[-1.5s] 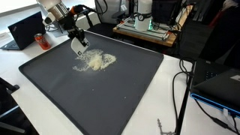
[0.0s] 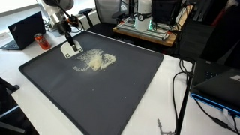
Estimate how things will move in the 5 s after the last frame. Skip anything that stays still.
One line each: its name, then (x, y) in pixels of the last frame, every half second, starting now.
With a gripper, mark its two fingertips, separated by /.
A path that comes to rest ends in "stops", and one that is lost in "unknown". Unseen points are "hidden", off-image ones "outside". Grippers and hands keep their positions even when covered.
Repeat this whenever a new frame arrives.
white dough scraper: (71, 49) (72, 49) (76, 49) (81, 47) (79, 43) (78, 31) (82, 28) (88, 30) (92, 37) (94, 47) (95, 49)
gripper: (77, 51)/(77, 51) (77, 51)/(77, 51) (81, 51)/(81, 51) (86, 49)/(86, 49) (85, 44)/(85, 44) (83, 33)/(83, 33) (85, 28)/(85, 28) (92, 32)/(93, 32) (96, 39)/(96, 39) (98, 48)/(98, 49) (99, 51)/(99, 51)

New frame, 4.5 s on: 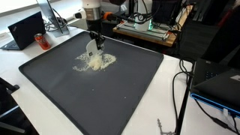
white dough scraper: (94, 47) (95, 50) (96, 53) (95, 57) (95, 60) (96, 62) (100, 65) (103, 67) (96, 61) (91, 50) (100, 43)
gripper: (98, 49)/(99, 49) (99, 51)/(99, 51) (100, 55)/(100, 55) (98, 58)/(99, 58) (97, 61)/(98, 61) (98, 63)/(98, 63) (103, 65)/(103, 65) (106, 68)/(107, 68) (99, 63)/(100, 64) (94, 52)/(94, 52) (102, 46)/(102, 46)

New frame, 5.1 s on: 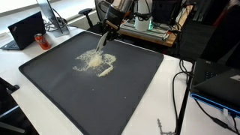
white dough scraper: (101, 42) (119, 42) (126, 45) (130, 49) (134, 53) (136, 53) (133, 51) (128, 47) (123, 45) (119, 43) (115, 40)
gripper: (103, 45)/(104, 45) (116, 45)/(117, 45) (121, 46)/(122, 46) (127, 50)/(127, 50) (130, 53)/(131, 53) (132, 53)/(133, 53) (130, 51)/(130, 51) (125, 47)/(125, 47) (123, 45)/(124, 45) (119, 43)/(120, 43) (113, 40)/(114, 40)

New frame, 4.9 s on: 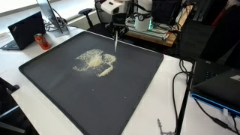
white dough scraper: (116, 41) (110, 39) (104, 36) (96, 34) (91, 32) (91, 32) (90, 32) (90, 32) (89, 33) (88, 31) (87, 29)
gripper: (115, 41)/(115, 41) (110, 39)/(111, 39) (106, 37)/(107, 37) (99, 36)/(99, 36) (93, 33)/(93, 33) (92, 32)/(92, 32) (93, 34)/(93, 34) (93, 35)/(94, 35) (92, 36)/(92, 36) (92, 34)/(92, 34) (90, 33)/(90, 33)

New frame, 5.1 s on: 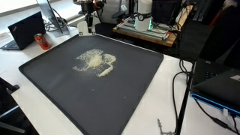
white dough scraper: (86, 29) (89, 31) (88, 33) (86, 34) (84, 35) (81, 32) (84, 30) (91, 32) (95, 36) (94, 41) (93, 47)
gripper: (90, 33)/(90, 33) (94, 35)/(94, 35) (93, 36)/(93, 36) (90, 36)/(90, 36) (89, 38)/(89, 38) (85, 35)/(85, 35) (88, 33)/(88, 33) (96, 35)/(96, 35) (100, 38)/(101, 38) (98, 42)/(99, 42) (97, 49)/(97, 50)

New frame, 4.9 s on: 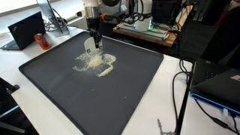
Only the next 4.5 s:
white dough scraper: (93, 45) (92, 51) (93, 54) (92, 55) (90, 54) (87, 53) (86, 52) (84, 51) (83, 50) (81, 50)
gripper: (97, 48)/(97, 48) (96, 53)/(96, 53) (96, 56)/(96, 56) (95, 56)/(95, 56) (93, 55)/(93, 55) (91, 54)/(91, 54) (89, 53)/(90, 53) (88, 53)/(88, 53) (87, 52)/(87, 52) (85, 51)/(85, 51)

